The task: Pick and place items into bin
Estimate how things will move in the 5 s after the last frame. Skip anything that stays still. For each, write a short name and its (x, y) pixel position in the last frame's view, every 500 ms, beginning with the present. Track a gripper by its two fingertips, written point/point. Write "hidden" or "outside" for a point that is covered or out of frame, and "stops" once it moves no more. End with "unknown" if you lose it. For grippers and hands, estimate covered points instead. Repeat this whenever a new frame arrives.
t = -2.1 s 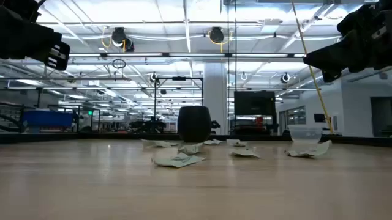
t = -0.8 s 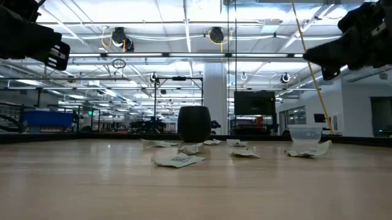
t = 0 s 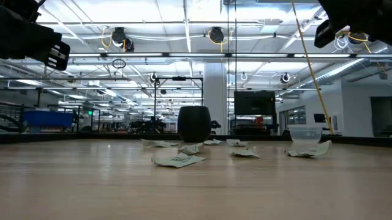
crumpled printed paper scrap: (309, 151) (309, 151) (309, 151) (309, 151) (309, 151) (302, 140) (294, 129) (289, 123) hidden hidden hidden
robot's right gripper: outside (283, 26)/(277, 27) (315, 101)/(293, 85) (341, 140)/(312, 121) (328, 157)/(303, 136) (320, 149)/(308, 138) (314, 143)/(311, 141) (274, 89)/(274, 89) (261, 57)/(261, 57) (278, 70)/(278, 70) (296, 104)/(296, 104)

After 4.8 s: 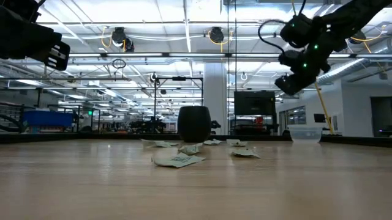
crumpled printed paper scrap: hidden hidden (301, 125) (304, 136) stops
robot's right gripper: (293, 94)/(293, 94) (300, 111)/(300, 111) (303, 119)/(303, 119) (300, 119)/(304, 117) (262, 103)/(264, 104) (258, 88)/(254, 88) (253, 108)/(245, 104) (256, 99)/(242, 95) (247, 146)/(235, 139) (249, 154)/(240, 149) (243, 151)/(241, 150)

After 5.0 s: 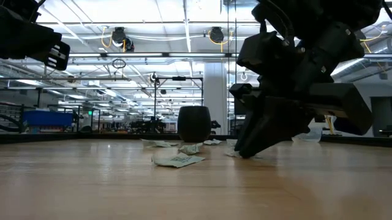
crumpled paper scrap: (242, 153) (239, 133) (256, 99) (274, 84) (291, 99) (296, 120) (301, 128) (304, 133) stops
robot's right gripper: (243, 151)/(240, 149) (238, 126)/(238, 125) (253, 87)/(253, 87) (270, 82)/(270, 82) (287, 98)/(287, 98) (293, 118)/(293, 118) (294, 123)/(297, 123) (266, 109)/(270, 110) (249, 98)/(249, 100) (263, 105)/(259, 103) (255, 131)/(252, 127)

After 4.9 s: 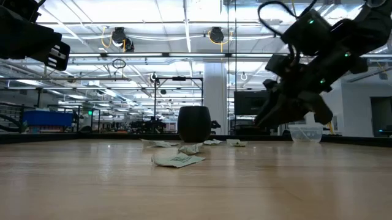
small folded paper scrap: (237, 143) (237, 143) (237, 143) (236, 143) (237, 142) (234, 142) (234, 142) (234, 142) (237, 135) (243, 123) (264, 105)
robot's right gripper: (258, 126)/(255, 122) (250, 140)/(248, 135) (250, 142)/(248, 137) (248, 141)/(247, 138) (246, 139)/(246, 139) (245, 133)/(245, 133) (248, 143)/(245, 138) (246, 146)/(244, 143) (243, 143)/(243, 143) (244, 123)/(244, 123) (266, 99)/(266, 99)

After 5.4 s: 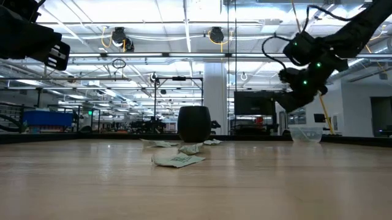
small folded paper scrap: (285, 111) (298, 122) (301, 132) (302, 136) stops
robot's left gripper: (58, 35)/(50, 31) (58, 35)/(50, 31) (58, 35)/(50, 31) (58, 35)/(50, 31) (58, 35)/(50, 31) (58, 35)/(50, 31) (58, 35)/(50, 31) (58, 35)/(50, 31) (57, 35)/(50, 30) (57, 36)/(50, 30) (81, 7)/(78, 2)
robot's right gripper: (289, 111)/(289, 111) (297, 122)/(298, 122) (289, 118)/(293, 117) (257, 92)/(258, 94) (287, 45)/(287, 45) (314, 38)/(314, 38) (326, 22)/(326, 22) (325, 43)/(325, 43) (316, 45)/(316, 45) stops

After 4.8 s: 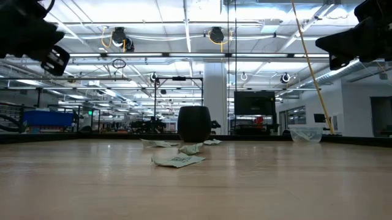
robot's left gripper: (64, 29)/(58, 24) outside (103, 29)/(103, 24) (127, 58)/(127, 54) (148, 96)/(148, 96) (146, 113)/(150, 111) (135, 130)/(146, 125) (133, 146)/(145, 143) (146, 134)/(156, 127) (145, 131)/(151, 129) (145, 144)/(149, 146)

